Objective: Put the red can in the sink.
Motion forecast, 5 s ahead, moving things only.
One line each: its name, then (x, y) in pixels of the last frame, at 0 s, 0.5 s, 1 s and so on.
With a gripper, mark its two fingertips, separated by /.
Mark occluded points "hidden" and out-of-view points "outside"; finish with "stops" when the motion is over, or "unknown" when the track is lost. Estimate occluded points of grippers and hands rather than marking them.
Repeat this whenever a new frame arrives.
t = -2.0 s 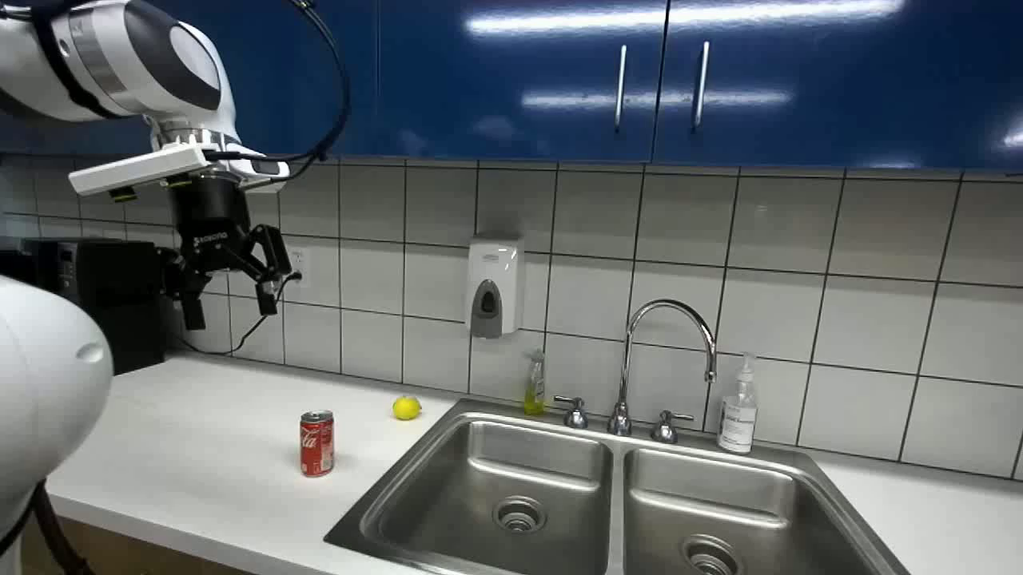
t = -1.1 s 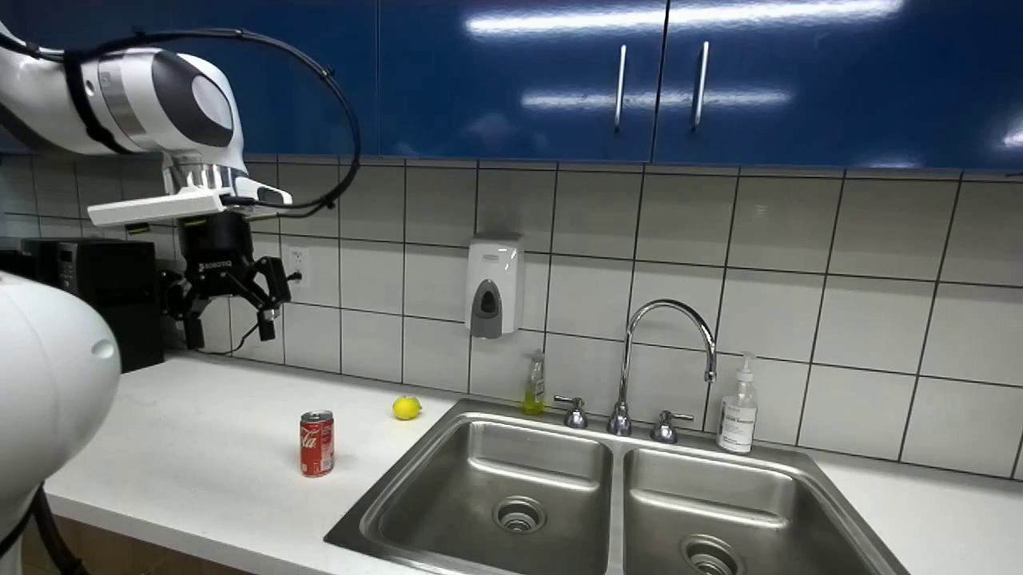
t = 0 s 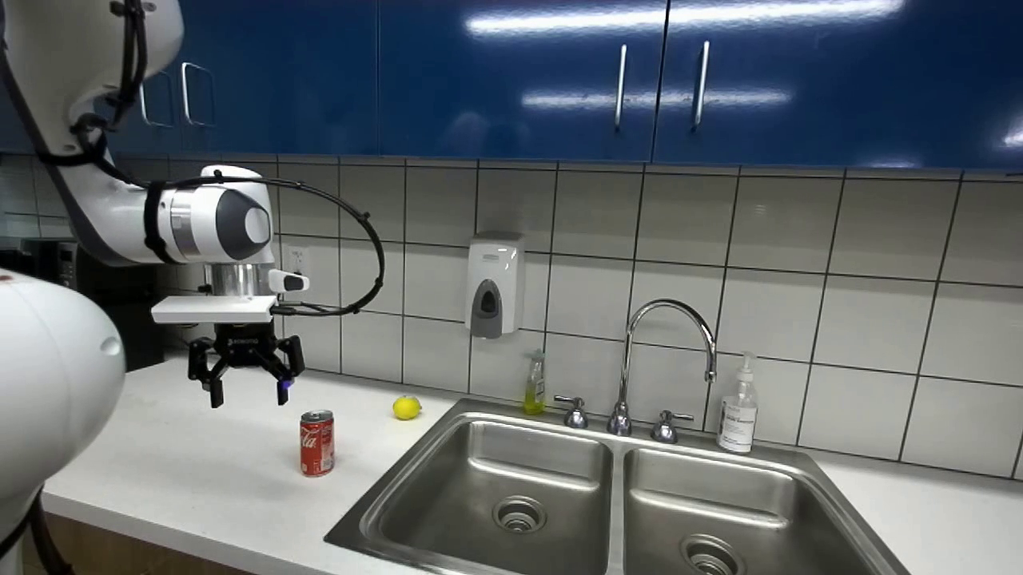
red soda can: (317, 444) (317, 444) (317, 444) (317, 444) (317, 444) (318, 444) (319, 444) (320, 441) (321, 435) (321, 430) (338, 416)
gripper: (282, 402)/(220, 405) (308, 411)/(251, 417) (321, 414)/(267, 419) (334, 416)/(282, 422) (343, 419)/(293, 425) (347, 423)/(297, 429) (346, 427)/(297, 433) (339, 433)/(306, 436) (338, 434)/(305, 437) (340, 421)/(308, 424) (354, 404)/(323, 406)

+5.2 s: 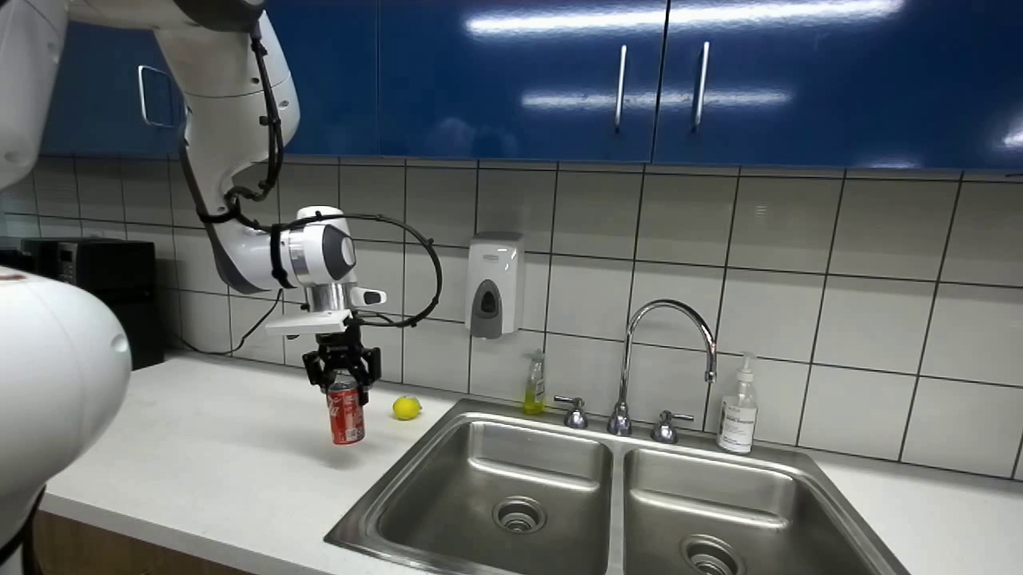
red soda can: (345, 410) (389, 412) (424, 425) (444, 451) (449, 471) (451, 476) (452, 481) (455, 485) (462, 488) (478, 503) (488, 520)
gripper: (364, 404)/(335, 406) (405, 403)/(378, 404) (444, 414)/(417, 413) (464, 441)/(437, 439) (470, 468)/(442, 464) (473, 475)/(446, 471) (473, 475)/(446, 471) (474, 479)/(446, 475) (480, 481)/(454, 475) (495, 499)/(470, 491) (507, 515)/(483, 506)

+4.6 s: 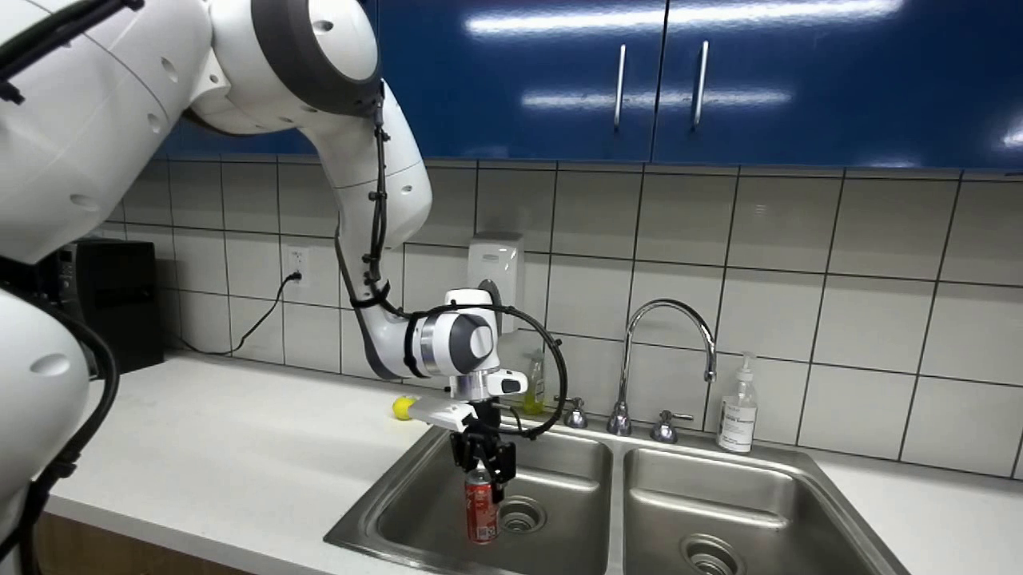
red soda can: (481, 506) (489, 523) (496, 535) stops
gripper: (498, 502)/(474, 494) (508, 519)/(485, 510) (515, 535)/(491, 525) (516, 535)/(493, 523) (520, 537)/(491, 521) (530, 537)/(496, 520) (527, 530)/(493, 514) (519, 508)/(485, 493) (515, 488)/(472, 482) (501, 479)/(452, 475) (483, 485)/(427, 483)

